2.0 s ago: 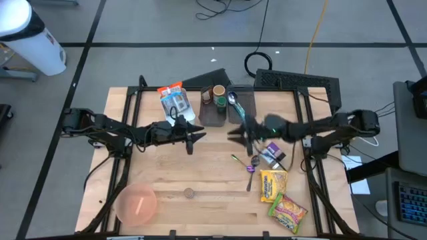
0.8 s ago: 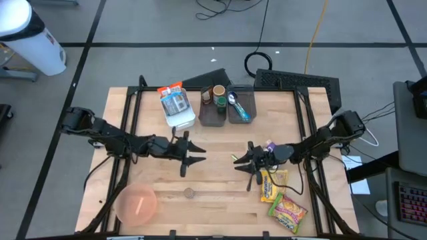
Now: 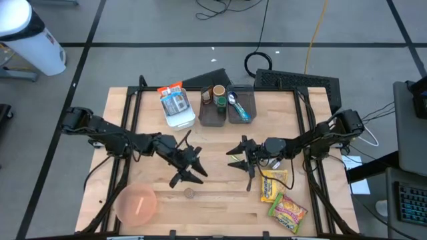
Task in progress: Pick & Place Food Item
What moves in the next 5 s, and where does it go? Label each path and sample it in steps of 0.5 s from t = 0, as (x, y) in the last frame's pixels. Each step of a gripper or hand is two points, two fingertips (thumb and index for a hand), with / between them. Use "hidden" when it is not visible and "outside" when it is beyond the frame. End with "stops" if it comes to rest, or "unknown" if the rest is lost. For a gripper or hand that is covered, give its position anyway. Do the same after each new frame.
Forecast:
robot's left gripper: (208, 177)/(203, 184) (201, 175)/(198, 188) (194, 190)/(191, 203) (193, 188)/(191, 201) (193, 187)/(191, 200) (192, 186)/(190, 198) (192, 186)/(189, 198) (191, 187)/(189, 197) (190, 185)/(189, 193) (194, 157)/(192, 166) (197, 117)/(197, 126)

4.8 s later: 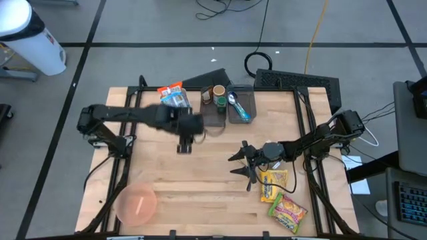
human hand: outside outside outside outside (179, 238)/(187, 230) (180, 237)/(189, 229) (182, 237)/(191, 228) (182, 237)/(193, 226) (184, 237)/(194, 224) stops
robot's left gripper: (194, 129)/(193, 138) (201, 106)/(201, 114) (205, 105)/(205, 112) (210, 102)/(210, 109) (210, 99)/(210, 105) (210, 101)/(210, 107) (212, 102)/(212, 108) (212, 102)/(212, 108) (211, 100)/(211, 110) (212, 100)/(212, 110) (212, 91)/(213, 101)
robot's right gripper: (230, 172)/(228, 161) (230, 166)/(231, 156) (231, 165)/(231, 155) (229, 152)/(231, 143) (228, 146)/(229, 136) stops

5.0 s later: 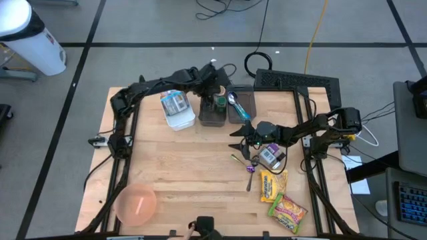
robot's left gripper: (212, 91)/(213, 101) (200, 78)/(203, 91) (183, 99)/(186, 111) (205, 140)/(204, 153) (214, 152)/(212, 166) (223, 153)/(222, 167) (229, 149)/(229, 162) (231, 144)/(229, 156) (224, 133)/(222, 145) stops
robot's right gripper: (228, 145)/(229, 136) (228, 145)/(229, 136) (228, 145)/(229, 135) (227, 144)/(228, 134) (229, 159)/(229, 151) (230, 166)/(231, 156) (242, 173)/(241, 163) (260, 167)/(258, 158) (263, 176)/(261, 168) (263, 178)/(261, 172) (262, 175)/(262, 175)

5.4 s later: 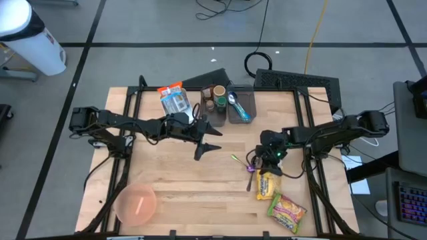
yellow snack packet: (269, 183) (253, 173) (243, 159) (236, 152) (231, 150) (228, 149) (228, 149) (228, 148) (228, 147) (228, 146) (226, 142)
purple metallic spoon: (244, 164) (243, 163) (238, 156) stops
robot's left gripper: (223, 135)/(222, 148) (222, 136)/(221, 149) (220, 135)/(220, 148) (223, 132)/(223, 145) (225, 133)/(225, 145) (233, 136)/(232, 148) (232, 135)/(232, 145) (232, 138)/(232, 142) (232, 140)/(232, 140) stops
robot's right gripper: (259, 174)/(259, 174) (253, 167)/(253, 167) (245, 152)/(245, 152) (239, 144)/(239, 144) (233, 143)/(233, 143) (232, 143)/(232, 143) (232, 143)/(232, 143) (232, 143)/(232, 143) (232, 142)/(232, 142) (232, 141)/(231, 140) (233, 143)/(230, 135)

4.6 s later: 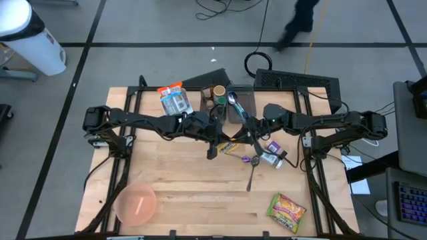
yellow snack packet: (228, 145) (226, 141) (223, 137) (221, 141) (222, 146) (222, 148) (222, 147) (222, 145) stops
robot's left gripper: (232, 139)/(232, 140) (232, 137)/(232, 138) (223, 131)/(223, 131) (219, 140)/(219, 140) (220, 143)/(220, 143) (219, 144)/(219, 144) (219, 144)/(219, 144) (220, 141)/(220, 141) stops
robot's right gripper: (232, 142)/(231, 139) (234, 143)/(231, 133) (241, 136)/(240, 125) (254, 131)/(252, 121) (252, 140)/(249, 129) (244, 141)/(240, 131) (245, 142)/(241, 132) (243, 142)/(240, 133) (242, 143)/(239, 134) (241, 141)/(240, 136) (240, 139)/(240, 138)

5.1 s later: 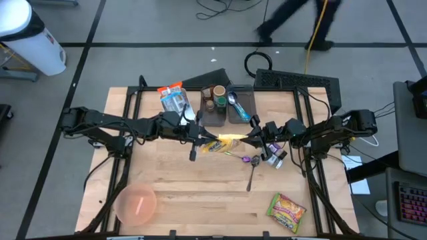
yellow snack packet: (222, 143) (231, 141) (230, 143) (225, 144) (219, 143) (221, 144) (221, 145) (218, 144) (217, 144) (202, 125) (187, 108)
robot's left gripper: (220, 139)/(220, 139) (221, 130)/(220, 136) (218, 122)/(218, 134) (215, 127)/(213, 139) (217, 131)/(215, 142) (217, 133)/(215, 142) (216, 135)/(215, 139) (215, 138)/(215, 138) (214, 139)/(214, 139) (203, 127)/(203, 127) (186, 100)/(186, 100)
robot's right gripper: (240, 139)/(240, 138) (238, 138)/(238, 138) (226, 137)/(226, 137) (225, 139)/(225, 139) (223, 139)/(223, 139) (223, 139)/(223, 139) (223, 139)/(223, 139) (223, 139)/(223, 139) (223, 140)/(222, 137) (224, 137)/(221, 128) (224, 131)/(222, 122)

